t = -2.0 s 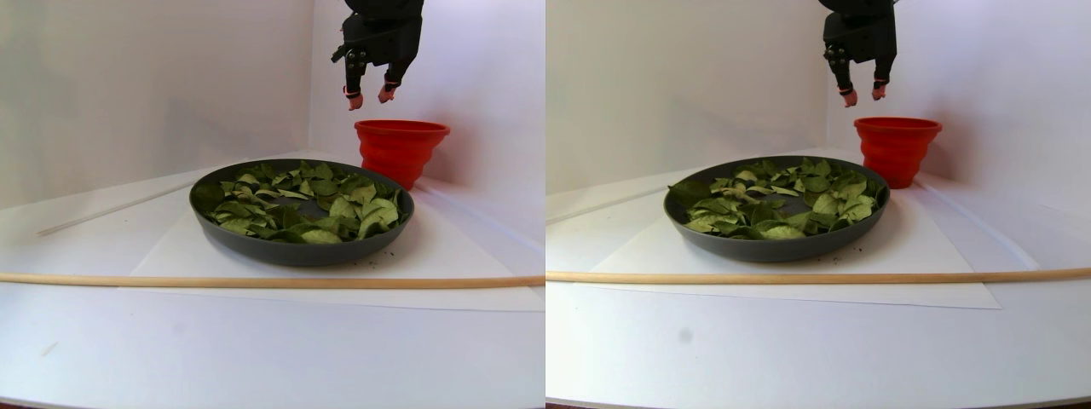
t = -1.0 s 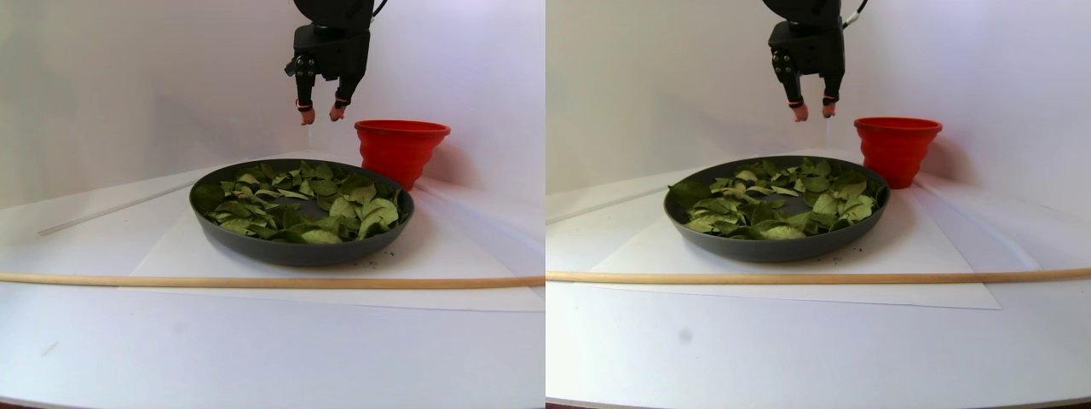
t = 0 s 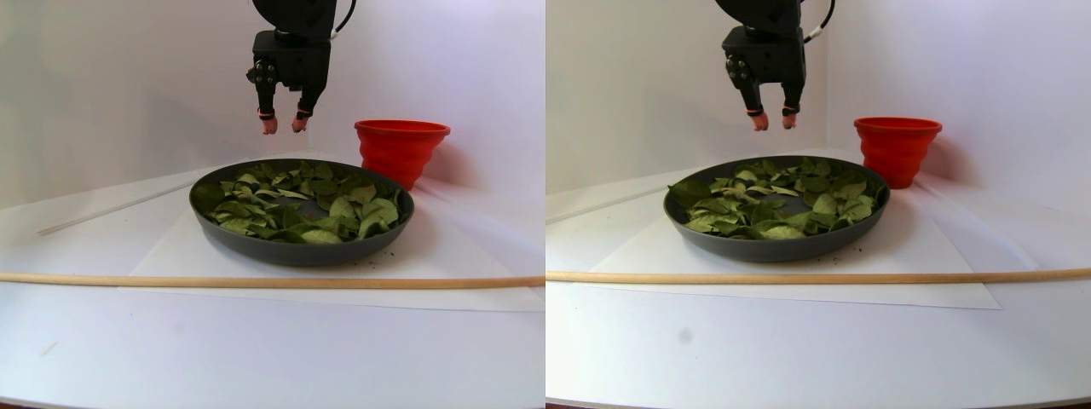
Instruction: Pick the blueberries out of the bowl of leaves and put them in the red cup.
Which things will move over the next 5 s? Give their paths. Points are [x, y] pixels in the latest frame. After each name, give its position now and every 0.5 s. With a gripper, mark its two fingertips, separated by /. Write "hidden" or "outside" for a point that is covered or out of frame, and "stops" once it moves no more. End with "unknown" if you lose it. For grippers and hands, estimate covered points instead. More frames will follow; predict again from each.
black gripper with pink fingertips: [269, 131]/[298, 130] [259, 142]/[288, 139] [251, 153]/[278, 151] [244, 165]/[272, 163] [241, 177]/[271, 175] [243, 182]/[272, 180] stops

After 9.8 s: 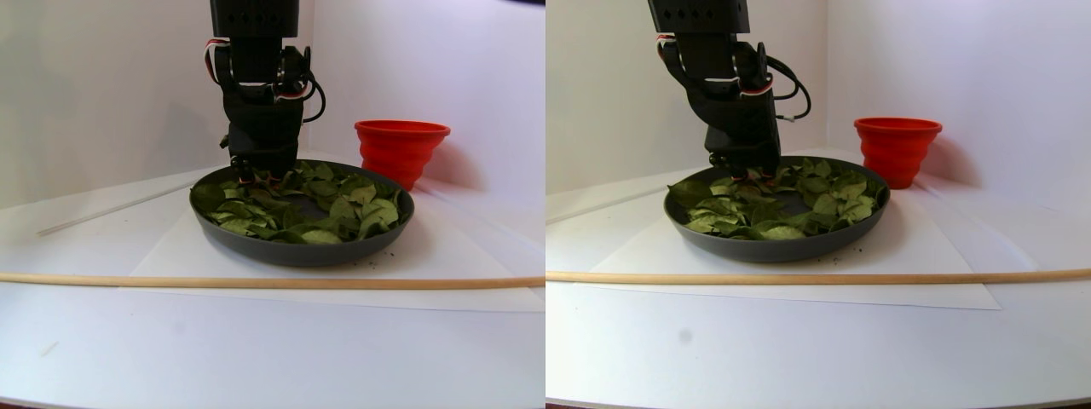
dark blueberry: hidden hidden hidden [280, 164] [284, 157] [294, 147] [306, 139] [317, 138] [328, 137] [341, 130] [355, 119]
black gripper with pink fingertips: [249, 187]/[276, 186] [251, 184]/[274, 182] [256, 178]/[277, 177] [267, 169]/[286, 167] [273, 159]/[292, 157] [284, 149]/[303, 147] [296, 141]/[314, 139] [307, 140]/[325, 137] [319, 139]/[336, 135] [332, 132]/[350, 128] [346, 121]/[365, 116]

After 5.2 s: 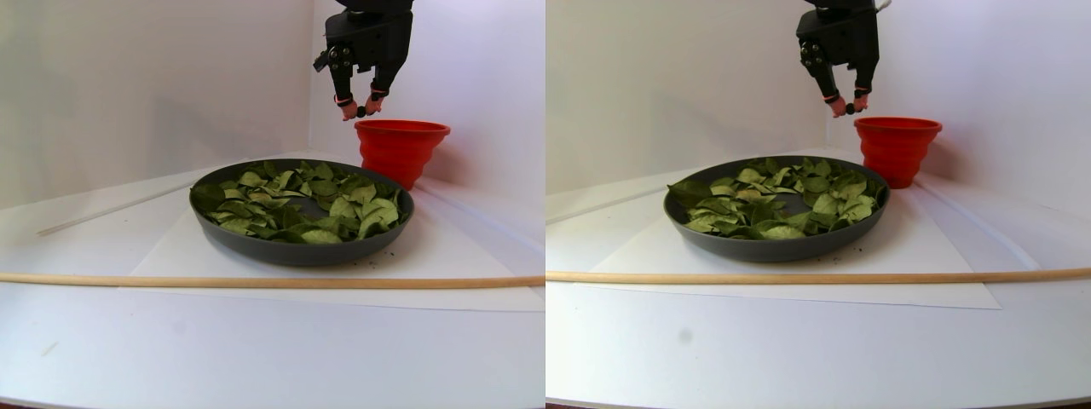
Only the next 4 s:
dark blueberry: [361, 111] [378, 89] [392, 85] hidden hidden hidden hidden hidden hidden
black gripper with pink fingertips: [353, 112]/[372, 109] [370, 90]/[387, 87] [382, 87]/[401, 82] [379, 91]/[404, 85] [377, 95]/[407, 89] [377, 97]/[407, 90] [377, 102]/[407, 95] [364, 94]/[395, 87] [348, 88]/[380, 82]

